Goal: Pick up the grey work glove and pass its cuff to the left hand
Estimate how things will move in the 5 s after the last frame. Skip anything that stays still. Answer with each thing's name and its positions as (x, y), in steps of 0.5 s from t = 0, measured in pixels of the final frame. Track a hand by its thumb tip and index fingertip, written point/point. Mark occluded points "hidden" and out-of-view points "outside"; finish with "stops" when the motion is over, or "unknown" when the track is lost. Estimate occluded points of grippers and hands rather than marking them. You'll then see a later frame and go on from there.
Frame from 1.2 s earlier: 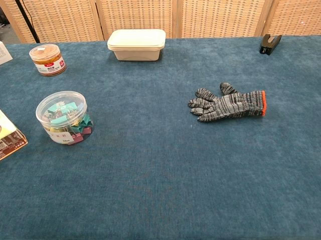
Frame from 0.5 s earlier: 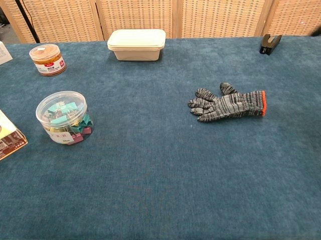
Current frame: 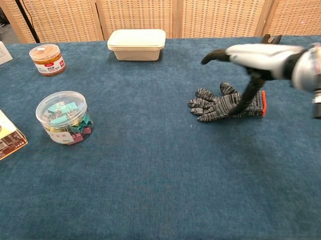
grey work glove: (229, 104) (229, 104) (229, 104) (229, 104) (225, 101) (214, 84) (202, 65) (250, 77) (271, 85) (273, 91) (272, 91)
right robot hand: (230, 113)/(202, 63) (202, 118)/(184, 80) (216, 117)/(195, 91) (219, 111)/(203, 97) (211, 105)/(200, 93) (206, 84)/(199, 67) (202, 58)/(200, 37) (258, 72)/(256, 48) (289, 72)/(279, 41) (299, 91)/(272, 47) (284, 107)/(251, 62)

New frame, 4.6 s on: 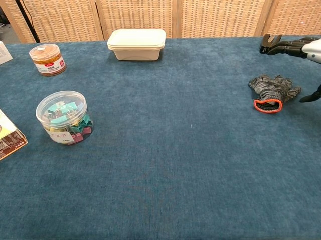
grey work glove: (273, 91) (271, 91) (271, 93) (276, 92) (276, 92) (273, 87) (269, 78) (249, 68) (229, 59) (219, 52) (210, 51)
right robot hand: (299, 101)/(267, 54) (280, 108)/(247, 64) (253, 98)/(230, 60) (261, 101)/(242, 62) (272, 104)/(254, 73) (268, 96)/(260, 76) (263, 86)/(257, 68) (243, 77)/(239, 55) (221, 69)/(221, 45) (209, 62)/(214, 37) (201, 63)/(207, 37)
left robot hand: outside outside outside outside outside outside outside (7, 130)/(72, 61) (43, 124)/(107, 57) (84, 117)/(141, 51) (104, 116)/(157, 50)

